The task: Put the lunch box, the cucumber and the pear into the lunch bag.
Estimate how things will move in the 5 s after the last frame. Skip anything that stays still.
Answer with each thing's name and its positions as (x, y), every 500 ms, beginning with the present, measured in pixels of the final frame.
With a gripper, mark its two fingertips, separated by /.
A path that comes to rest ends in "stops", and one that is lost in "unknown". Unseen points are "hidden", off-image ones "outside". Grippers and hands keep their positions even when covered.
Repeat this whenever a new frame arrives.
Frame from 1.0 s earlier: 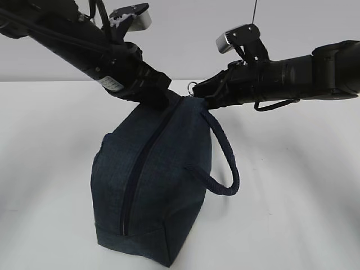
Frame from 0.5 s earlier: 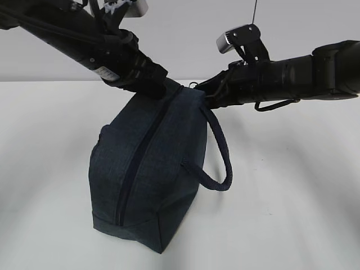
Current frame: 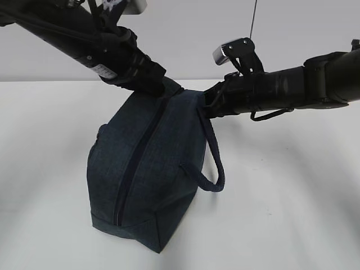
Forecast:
dark blue lunch bag: (148, 165) (146, 165) (144, 166) (143, 167) (142, 167) (144, 164) (139, 163) (120, 161) (125, 161) (129, 162) (129, 162)
robot's left gripper: (162, 90)/(163, 91) (161, 90)/(162, 90) (161, 89)/(162, 89) (161, 89)/(162, 89) (161, 89)/(162, 89) (160, 88)/(162, 89) (139, 91)/(155, 98) (102, 101)/(119, 106) (74, 84)/(93, 85) (24, 59)/(47, 60) outside
robot's right gripper: (195, 103)/(195, 103) (196, 113)/(196, 113) (198, 121)/(198, 121) (203, 125)/(203, 125) (203, 128)/(205, 127) (212, 114)/(231, 109) (220, 104)/(240, 98) (243, 103)/(264, 96) (292, 116)/(312, 109) (344, 95)/outside outside

